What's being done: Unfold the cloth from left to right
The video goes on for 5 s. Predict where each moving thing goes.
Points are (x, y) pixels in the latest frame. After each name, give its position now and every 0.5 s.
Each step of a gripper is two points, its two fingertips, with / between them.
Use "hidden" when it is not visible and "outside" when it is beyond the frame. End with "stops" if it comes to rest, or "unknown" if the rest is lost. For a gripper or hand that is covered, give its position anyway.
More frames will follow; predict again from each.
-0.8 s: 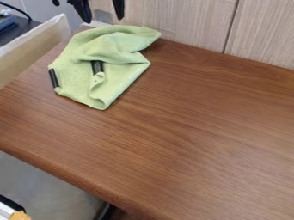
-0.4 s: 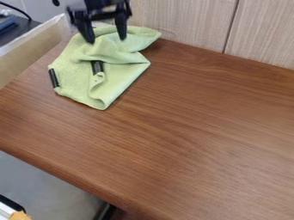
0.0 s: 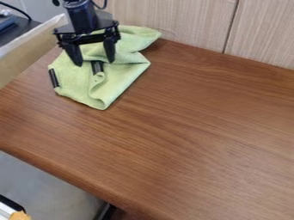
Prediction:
light green cloth: (101, 63) (101, 63) (101, 63) (100, 63) (99, 63) (100, 61) (104, 58) (108, 65) (113, 71) (115, 73) (116, 73)
black robot gripper: (79, 66)/(111, 62) (76, 70)/(108, 67) (79, 77)/(111, 75) (82, 71)/(103, 69) (84, 64)/(96, 63) (101, 53)/(109, 52) (128, 37)/(136, 37) (142, 70)/(150, 71) (143, 98)/(152, 99) (135, 101)/(158, 104) (123, 82)/(158, 85)

